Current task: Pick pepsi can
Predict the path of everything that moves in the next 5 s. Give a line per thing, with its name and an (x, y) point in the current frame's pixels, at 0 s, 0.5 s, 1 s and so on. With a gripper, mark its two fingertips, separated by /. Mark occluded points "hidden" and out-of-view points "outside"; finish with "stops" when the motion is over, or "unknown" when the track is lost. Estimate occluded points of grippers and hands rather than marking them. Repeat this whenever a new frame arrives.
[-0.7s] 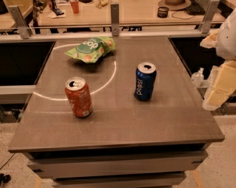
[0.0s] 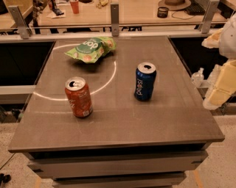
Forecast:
robot gripper: (208, 106)/(203, 44) (208, 108)/(216, 55) (208, 109)/(230, 67) (196, 106)/(217, 65) (186, 107)/(205, 64) (179, 106)/(198, 65) (172, 106)/(190, 66) (164, 106)/(182, 67) (157, 104)/(171, 66) (150, 102)/(162, 65) (145, 101)/(156, 63)

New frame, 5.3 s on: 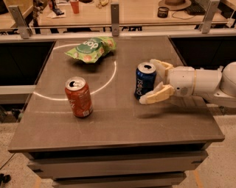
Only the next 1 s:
robot gripper: (141, 101)/(152, 62) (138, 93)/(147, 66) (134, 86)/(142, 70)

